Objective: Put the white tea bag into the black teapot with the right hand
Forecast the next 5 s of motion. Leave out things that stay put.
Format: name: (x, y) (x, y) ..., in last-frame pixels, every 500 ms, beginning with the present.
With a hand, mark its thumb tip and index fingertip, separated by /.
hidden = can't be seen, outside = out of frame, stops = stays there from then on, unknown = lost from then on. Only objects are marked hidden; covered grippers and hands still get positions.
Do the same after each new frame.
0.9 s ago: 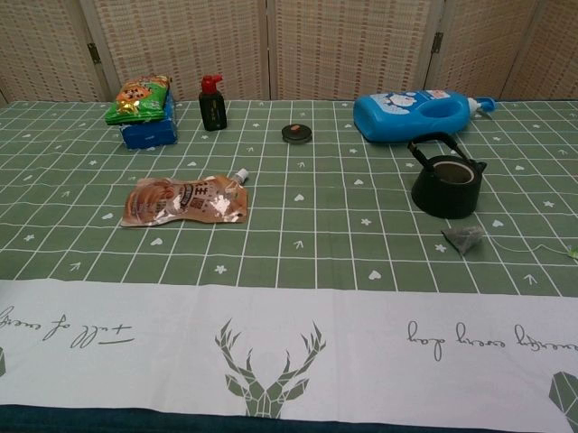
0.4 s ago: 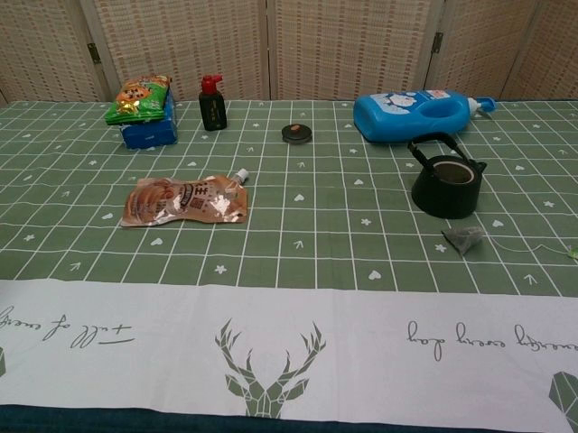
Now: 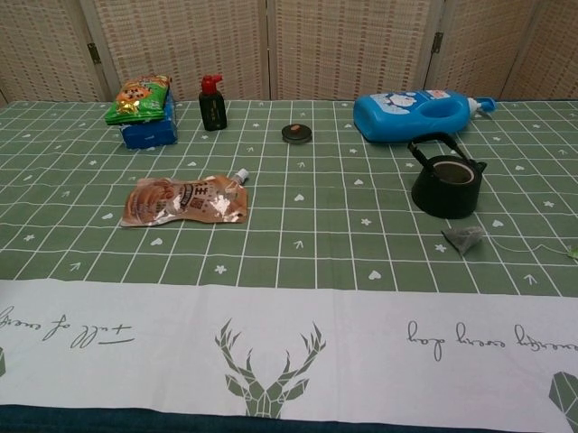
right robot hand: outside outside (576, 248)/(575, 216) (576, 248)/(567, 210) (576, 259)/(564, 227) (576, 264)/(568, 239) (576, 266)/(567, 248) (576, 266)/(573, 257) (576, 261)/(576, 256) (576, 234)/(576, 229) (569, 161)/(571, 155)

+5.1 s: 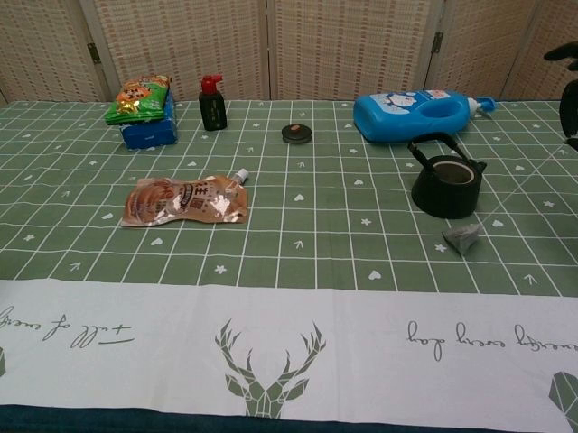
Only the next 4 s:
white pyramid tea bag: (462, 237) (527, 163) (471, 166) (488, 158) (459, 162) (448, 164) (449, 175) (450, 183) (450, 183)
right robot hand: (566, 142)/(569, 136) (555, 42)/(560, 35) (525, 39)/(529, 32) (489, 55)/(492, 49) (474, 60)/(478, 54) (480, 87)/(482, 80) (492, 120)/(494, 113) (524, 155)/(488, 113) outside

